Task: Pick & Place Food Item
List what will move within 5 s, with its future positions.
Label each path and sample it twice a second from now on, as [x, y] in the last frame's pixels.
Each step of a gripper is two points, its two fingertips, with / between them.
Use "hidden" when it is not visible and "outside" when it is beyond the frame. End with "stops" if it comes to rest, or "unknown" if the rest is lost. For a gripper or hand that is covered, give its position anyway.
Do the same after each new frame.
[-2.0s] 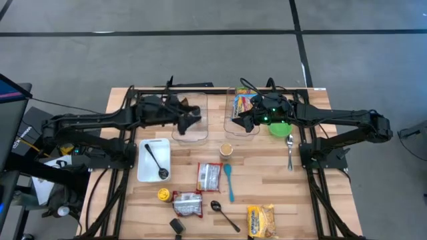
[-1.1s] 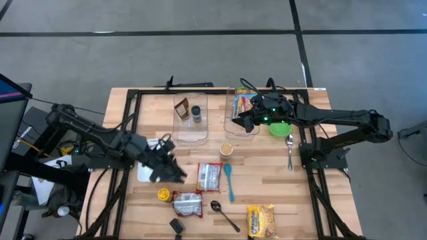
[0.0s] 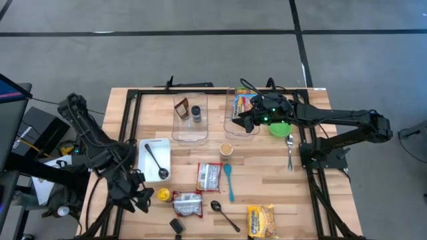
robot's left gripper: [134, 212]/[147, 213] [152, 206]/[162, 207] [166, 208]/[172, 208] [185, 193]/[184, 196] [194, 181]/[190, 192] [201, 175]/[201, 185] [194, 181]/[194, 188] [176, 183]/[177, 190] [173, 185]/[173, 191] [166, 184]/[165, 193] [167, 184]/[164, 201]

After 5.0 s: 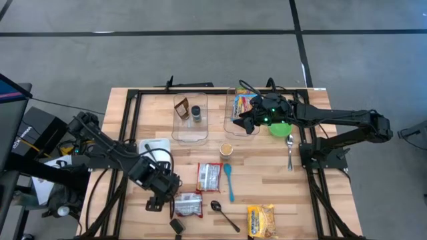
robot's left gripper: [167, 184]/[164, 201] [169, 186]/[164, 202] [170, 187]/[164, 203] [165, 186]/[161, 201] [167, 188]/[162, 203] [168, 190]/[164, 203] [168, 191]/[164, 202] [168, 192]/[164, 202] [169, 192]/[165, 202] [170, 194]/[167, 204] [172, 195]/[168, 205]

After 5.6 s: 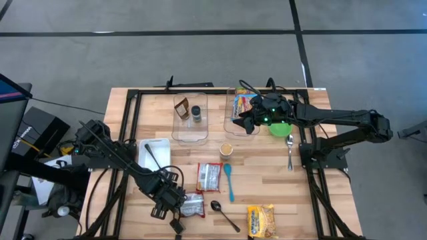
yellow-capped spice jar: hidden hidden hidden hidden [187, 190] [190, 149] [191, 116] [192, 118] [186, 120] hidden hidden
robot's left gripper: [172, 195]/[168, 205] [172, 195]/[169, 205] [173, 196]/[169, 206] [173, 194]/[170, 204] [188, 182]/[187, 192] [191, 142]/[193, 151] [189, 109]/[194, 116] [190, 112]/[195, 119] [186, 119]/[191, 126] [184, 114]/[189, 120] [183, 117]/[188, 123]

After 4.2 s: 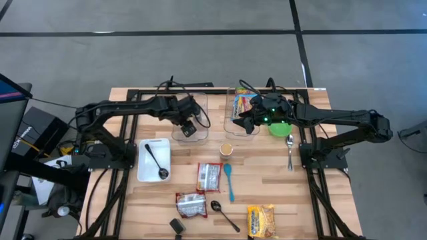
robot's left gripper: [184, 118]/[189, 125] [184, 114]/[189, 120] [182, 118]/[187, 124] [182, 118]/[190, 126] [183, 116]/[191, 124] [182, 108]/[190, 117] [185, 108]/[192, 117] [195, 125]/[197, 136] [194, 137]/[196, 148] stops
robot's right gripper: [233, 121]/[238, 115] [233, 121]/[238, 115] [233, 121]/[238, 115] [233, 121]/[238, 115] [233, 121]/[238, 115] [233, 121]/[238, 115] [233, 121]/[238, 115] [233, 121]/[238, 115] [233, 121]/[239, 115] [232, 128]/[237, 121] [236, 143]/[241, 134]

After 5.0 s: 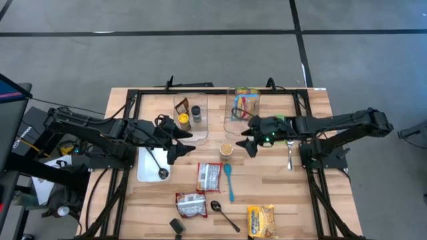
robot's right gripper: [236, 143]/[241, 134] [240, 157]/[247, 147] [238, 170]/[245, 161] [238, 174]/[245, 165] [238, 174]/[244, 164] [234, 163]/[242, 153] [233, 166]/[241, 158] [233, 160]/[240, 151] [229, 161]/[235, 151] [220, 162]/[227, 153] [216, 159]/[222, 149]

